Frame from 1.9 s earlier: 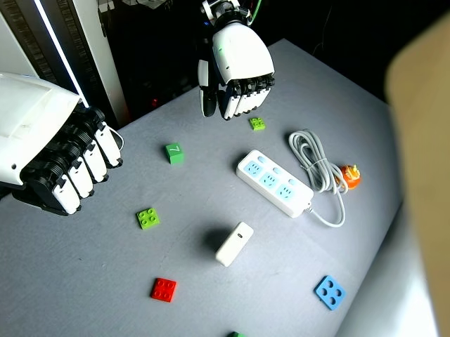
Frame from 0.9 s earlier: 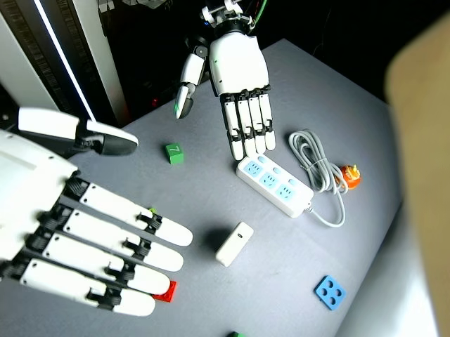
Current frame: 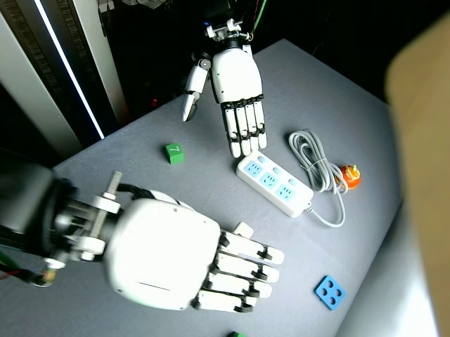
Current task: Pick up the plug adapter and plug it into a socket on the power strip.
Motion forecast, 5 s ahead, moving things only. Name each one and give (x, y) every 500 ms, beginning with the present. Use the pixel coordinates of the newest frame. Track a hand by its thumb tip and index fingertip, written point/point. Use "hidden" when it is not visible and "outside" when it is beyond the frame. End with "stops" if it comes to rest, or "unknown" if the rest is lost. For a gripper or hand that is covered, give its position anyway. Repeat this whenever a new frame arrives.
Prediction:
left robot hand: (196, 216)/(282, 258) (200, 219)/(276, 252) (208, 226)/(278, 257) (216, 231)/(280, 260) (220, 232)/(280, 260) (223, 232)/(278, 259) (225, 234)/(267, 256) (226, 236)/(250, 252) (224, 237)/(241, 250) (216, 230)/(236, 243) (210, 203)/(237, 214)
right robot hand: (185, 120)/(236, 157) (180, 127)/(229, 162) (186, 134)/(236, 167) (191, 140)/(241, 171) (192, 142)/(243, 173) (193, 142)/(243, 173) (196, 143)/(247, 173) (202, 145)/(253, 173) (201, 144)/(251, 172) stops

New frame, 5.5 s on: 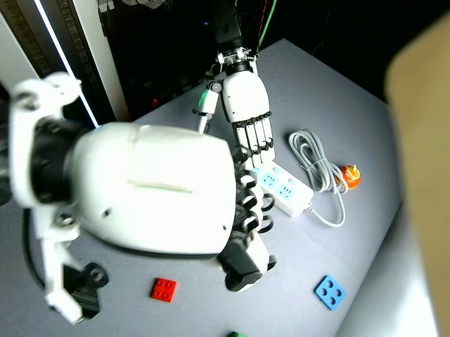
white plug adapter: hidden hidden hidden hidden (246, 206) (277, 192) (289, 188) stops
left robot hand: (205, 176)/(238, 184) (206, 178)/(235, 185) (207, 180)/(233, 187) (207, 183)/(231, 188) (246, 192)/(270, 197) (275, 179)/(300, 184) (286, 176)/(310, 180) (289, 175)/(312, 180) stops

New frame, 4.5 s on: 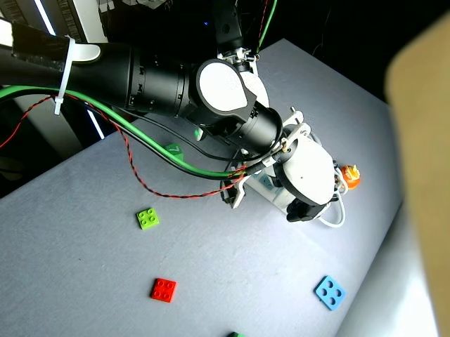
left robot hand: (289, 178)/(312, 183) (290, 178)/(313, 183) (288, 177)/(312, 182) (288, 176)/(311, 181) (288, 177)/(311, 181) (288, 177)/(311, 182) (288, 177)/(311, 182) (287, 177)/(310, 182) (284, 176)/(311, 183) (280, 173)/(316, 181) (277, 166)/(329, 176)

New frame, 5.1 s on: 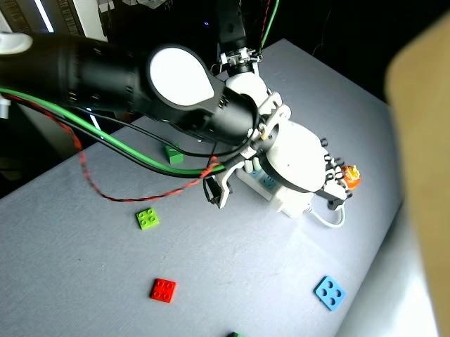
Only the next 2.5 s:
left robot hand: (276, 166)/(330, 176) (229, 161)/(299, 179) (165, 176)/(238, 201) (149, 179)/(206, 198) (132, 183)/(175, 196) (116, 186)/(144, 193)
right robot hand: (198, 140)/(249, 171) (193, 139)/(248, 171) (210, 133)/(251, 170) (228, 131)/(262, 154) (246, 128)/(272, 138) (264, 125)/(283, 122)

